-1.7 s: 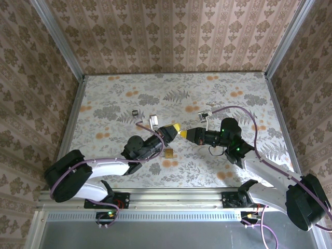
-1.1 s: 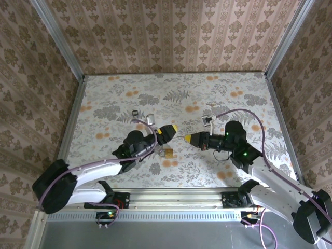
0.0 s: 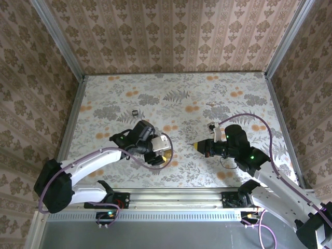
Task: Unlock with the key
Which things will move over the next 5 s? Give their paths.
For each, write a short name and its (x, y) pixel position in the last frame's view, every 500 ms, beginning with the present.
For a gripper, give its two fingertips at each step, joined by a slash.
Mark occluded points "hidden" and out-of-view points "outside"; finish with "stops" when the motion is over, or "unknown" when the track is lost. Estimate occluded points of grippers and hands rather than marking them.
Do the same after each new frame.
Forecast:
brass padlock: (167, 154) (167, 154) (167, 154) (167, 154) (167, 154) (166, 155) (168, 151) (170, 146) (170, 148) stops
small metal key: (192, 145) (192, 145) (192, 145) (192, 145) (192, 145) (194, 146) (192, 149) (186, 151) (182, 149) stops
robot's left gripper: (161, 145)/(164, 159) (168, 148)/(166, 161) (171, 144)/(170, 157) (170, 147)/(168, 160) (169, 148)/(167, 160) (169, 151)/(168, 158) (168, 145)/(168, 154) (173, 145)/(173, 154) stops
robot's right gripper: (195, 145)/(195, 145) (195, 146)/(195, 146) (195, 146)/(195, 146) (195, 146)/(196, 146) (195, 146)/(196, 146) (196, 146)/(196, 146) (199, 147)/(199, 147) (187, 152)/(187, 152) (185, 149)/(185, 149) stops

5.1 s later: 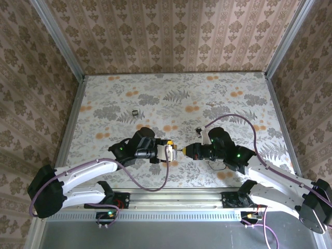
brass padlock: (170, 149) (170, 151) (170, 154) (170, 154) (170, 154) (172, 157) (174, 161) (175, 162) (176, 159) (177, 153) (178, 149)
small metal key: (181, 150) (180, 151) (179, 154) (179, 153) (179, 152) (181, 157) (182, 162) (183, 162) (183, 159) (184, 153) (185, 149)
robot's left gripper: (173, 146)/(172, 155) (173, 148)/(173, 157) (172, 151)/(172, 159) (173, 150)/(173, 159) (173, 149)/(174, 157) (174, 155)/(174, 164) (176, 158)/(175, 167) (179, 160)/(177, 168) (179, 157)/(178, 166) (180, 148)/(180, 156) (181, 145)/(182, 153)
robot's right gripper: (183, 151)/(184, 151) (183, 152)/(183, 152) (181, 153)/(181, 153) (181, 153)/(181, 153) (182, 153)/(182, 153) (182, 163)/(182, 163) (184, 165)/(184, 165) (184, 165)/(184, 165) (183, 162)/(184, 162) (185, 152)/(185, 152) (187, 149)/(187, 149)

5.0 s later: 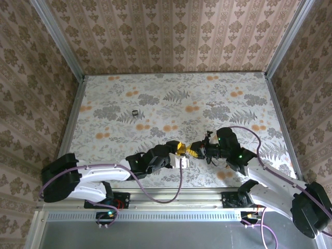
brass padlock: (178, 149) (175, 149) (174, 154) (173, 158) (172, 156) (170, 154) (168, 156) (167, 157) stops
small metal key: (185, 149) (182, 149) (181, 154) (180, 157) (179, 155) (177, 153) (175, 154) (174, 156) (174, 157) stops
robot's left gripper: (181, 145)/(182, 153) (179, 146)/(180, 155) (177, 152)/(177, 161) (177, 154)/(177, 163) (180, 152)/(180, 161) (173, 149)/(172, 158) (169, 153)/(168, 162) (170, 153)/(168, 162) (170, 154)/(169, 163) stops
robot's right gripper: (187, 149)/(187, 149) (184, 149)/(185, 149) (183, 155)/(183, 155) (182, 158)/(183, 156) (183, 152)/(190, 148) (186, 153)/(192, 140) (176, 160)/(176, 149) (178, 155)/(178, 149) (177, 157)/(177, 150) (176, 160)/(176, 153) (175, 160)/(175, 157)

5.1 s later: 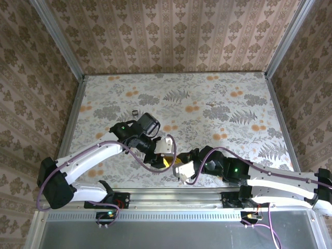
brass padlock: (167, 158) (168, 157) (168, 156) (168, 153) stops
small metal key: (174, 159) (175, 157) (176, 156) (175, 153) stops
robot's left gripper: (169, 157)/(168, 165) (169, 157)/(168, 166) (172, 153)/(171, 162) (169, 147)/(169, 157) (169, 146)/(169, 156) (169, 146)/(169, 156) (170, 147)/(169, 156) (170, 147)/(169, 156) (170, 150)/(169, 159) stops
robot's right gripper: (175, 160)/(175, 159) (175, 160)/(175, 160) (178, 157)/(178, 156) (182, 159)/(186, 146) (179, 137)/(183, 136) (176, 145)/(179, 145) (174, 151)/(176, 150) (174, 152)/(175, 151) (175, 154)/(175, 152) stops

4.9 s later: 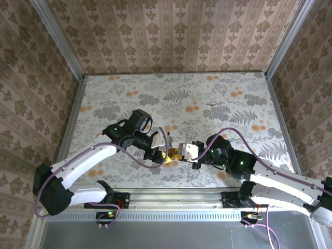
robot's right gripper: (176, 155)/(176, 153) (180, 154)/(184, 144) (176, 146)/(179, 145) (177, 145)/(181, 144) (177, 146)/(179, 146) (175, 149)/(176, 148) (174, 149)/(174, 149) (173, 151)/(173, 151) (173, 150)/(174, 151) (179, 144)/(186, 144) (175, 164)/(178, 152)

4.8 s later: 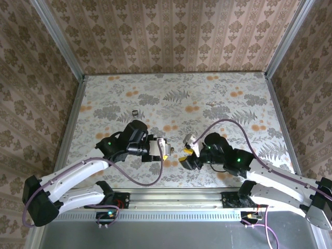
brass padlock: (163, 150) (163, 153) (164, 155) (164, 155) (164, 157) (164, 157) (164, 156) (164, 154) stops
small metal key: (170, 149) (170, 152) (171, 154) (172, 155) (171, 158) (171, 157) (172, 157) (171, 155) (171, 153) stops
robot's left gripper: (166, 146)/(166, 155) (166, 149)/(165, 157) (167, 151)/(166, 159) (167, 153)/(166, 161) (166, 155)/(165, 163) (167, 154)/(166, 163) (167, 154)/(166, 162) (167, 150)/(167, 159) stops
robot's right gripper: (179, 159)/(184, 150) (174, 160)/(175, 150) (173, 156)/(174, 150) (174, 157)/(173, 152) (172, 158)/(172, 157) (174, 157)/(174, 156) (174, 158)/(174, 157) (178, 154)/(182, 144) (173, 148)/(177, 146) (172, 152)/(175, 151) (171, 153)/(173, 152)

